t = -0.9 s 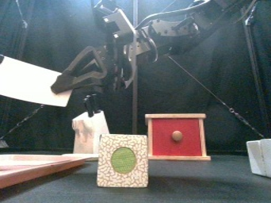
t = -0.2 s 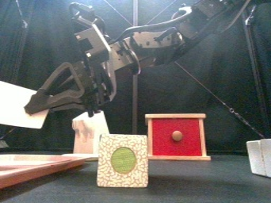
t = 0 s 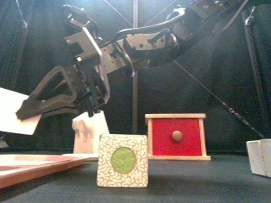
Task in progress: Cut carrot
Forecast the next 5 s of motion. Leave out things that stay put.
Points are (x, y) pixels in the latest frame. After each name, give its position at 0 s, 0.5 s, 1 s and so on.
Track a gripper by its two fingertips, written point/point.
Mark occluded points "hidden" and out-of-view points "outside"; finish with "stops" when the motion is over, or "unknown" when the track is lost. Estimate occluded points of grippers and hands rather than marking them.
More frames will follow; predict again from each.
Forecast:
white-bladed cleaver: (18, 111) (17, 117) (15, 121) (15, 121) (15, 122) (15, 124) (15, 127) (17, 131) (18, 136) (20, 140) (21, 141)
black robot gripper: (17, 117)/(22, 117) (14, 123)/(19, 123) (11, 126)/(16, 126) (9, 126)/(14, 126) (8, 127)/(14, 127) (9, 129)/(14, 129) (9, 132)/(15, 132) (12, 136)/(18, 136) (15, 140)/(20, 139) (18, 145)/(23, 144) (21, 145)/(26, 144)

